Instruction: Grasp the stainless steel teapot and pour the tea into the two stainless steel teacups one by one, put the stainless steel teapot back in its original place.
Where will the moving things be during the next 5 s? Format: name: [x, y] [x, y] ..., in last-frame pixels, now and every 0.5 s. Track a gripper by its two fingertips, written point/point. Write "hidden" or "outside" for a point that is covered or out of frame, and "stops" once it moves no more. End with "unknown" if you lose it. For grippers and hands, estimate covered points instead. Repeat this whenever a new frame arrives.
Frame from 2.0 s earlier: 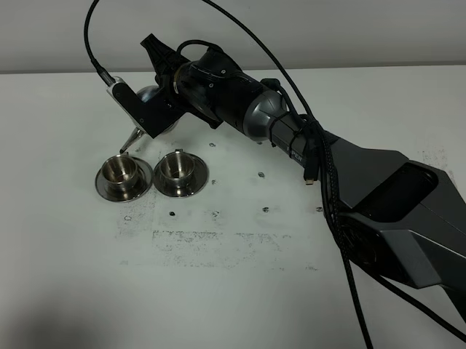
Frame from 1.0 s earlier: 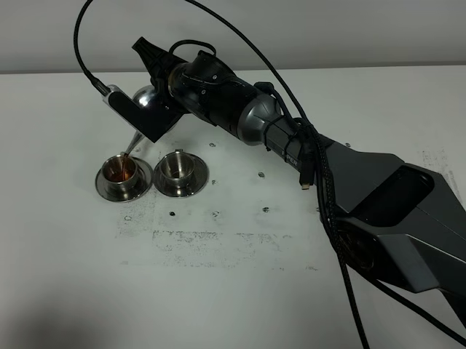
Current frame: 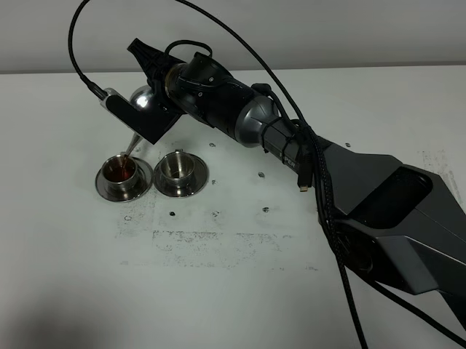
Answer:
stainless steel teapot: [151, 111] [150, 111] [149, 112] [148, 112] [147, 112] [143, 110] [139, 91] [134, 73] [132, 61] [140, 85] [147, 109]
black robot gripper: [176, 98]/[171, 92] [175, 98]/[170, 92] [174, 99]/[169, 92] [173, 99]/[167, 92] [172, 99]/[167, 93] [169, 99]/[165, 92] [168, 86]/[165, 79] [166, 74]/[166, 67] [165, 68]/[168, 60] [170, 95]/[173, 87] [174, 121]/[179, 114]

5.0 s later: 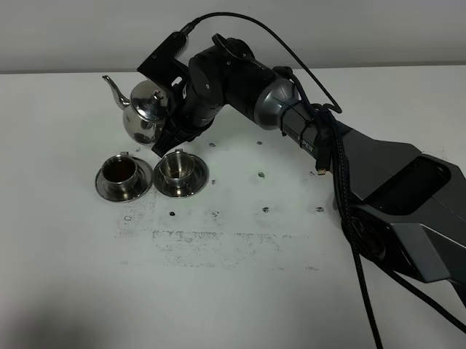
stainless steel teapot: [148, 111] [151, 112] [159, 94] [192, 77] [205, 56] [225, 70] [245, 84] [253, 102] [245, 123] [237, 144] [230, 150]
black robot gripper: [175, 124]/[179, 116] [177, 124]/[182, 117] [186, 106]/[191, 99] [220, 90]/[225, 83] [232, 71]/[237, 63] [252, 84]/[258, 76] [273, 97]/[278, 89] [281, 113]/[286, 105] [274, 132]/[278, 124] [267, 152]/[271, 144] [262, 155]/[263, 147]

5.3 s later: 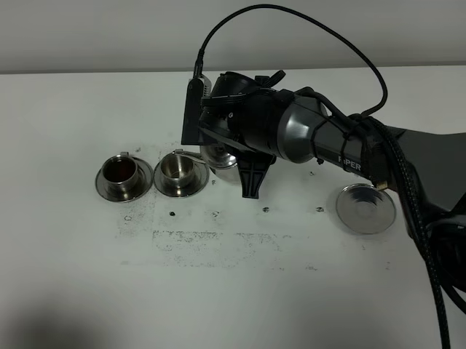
stainless steel teapot: [226, 149] [225, 144] [224, 142] [225, 143] [225, 139] [222, 137] [219, 137] [218, 136] [218, 133] [218, 131] [218, 128]
black robot gripper: [258, 151]/[259, 143] [257, 145]/[257, 137] [256, 142]/[256, 135] [257, 142]/[256, 135] [256, 136]/[254, 128] [252, 132]/[250, 124] [250, 131]/[247, 123] [249, 128]/[246, 120] [248, 124]/[245, 116] [247, 120]/[244, 112] [246, 116]/[243, 108]

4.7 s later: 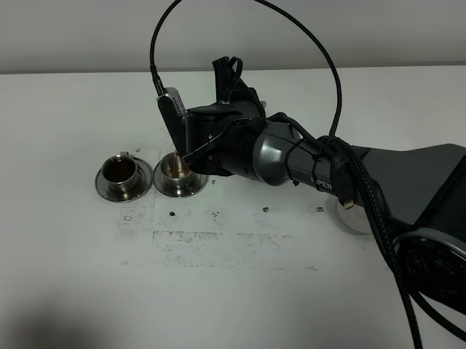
black robot gripper: [247, 118]/[243, 111] [246, 114]/[242, 107] [246, 113]/[242, 105] [245, 112]/[241, 105] [244, 112]/[239, 104] [243, 111]/[239, 104] [243, 111]/[238, 103] [242, 109]/[238, 102] [241, 108]/[237, 100] stops

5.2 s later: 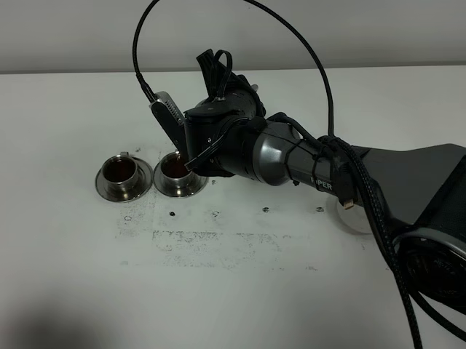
stainless steel teapot: [213, 122] [213, 124] [213, 119] [218, 120] [233, 162] [231, 171] [282, 166] [335, 160] [353, 169] [365, 182] [367, 189]
black robot gripper: [240, 105]/[235, 98] [240, 110]/[236, 102] [244, 109]/[241, 101] [250, 128]/[253, 119] [261, 174]/[266, 166] [259, 184]/[264, 176] [307, 184]/[314, 178] [358, 185]/[365, 180] [375, 194]/[383, 189] [388, 207]/[395, 202] [391, 212]/[398, 207]

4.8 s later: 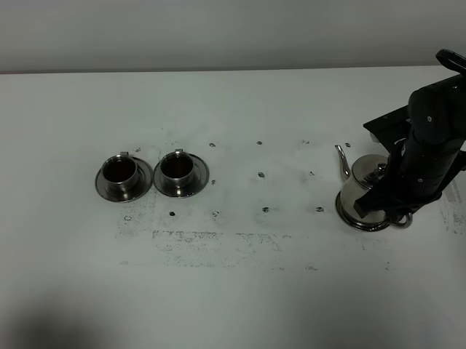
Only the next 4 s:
black robot gripper: [392, 213]/[399, 208] [390, 210]/[397, 205] [383, 208]/[391, 204] [383, 209]/[391, 205] [383, 212]/[392, 207] [380, 218]/[394, 212] [383, 230]/[402, 222] outside outside

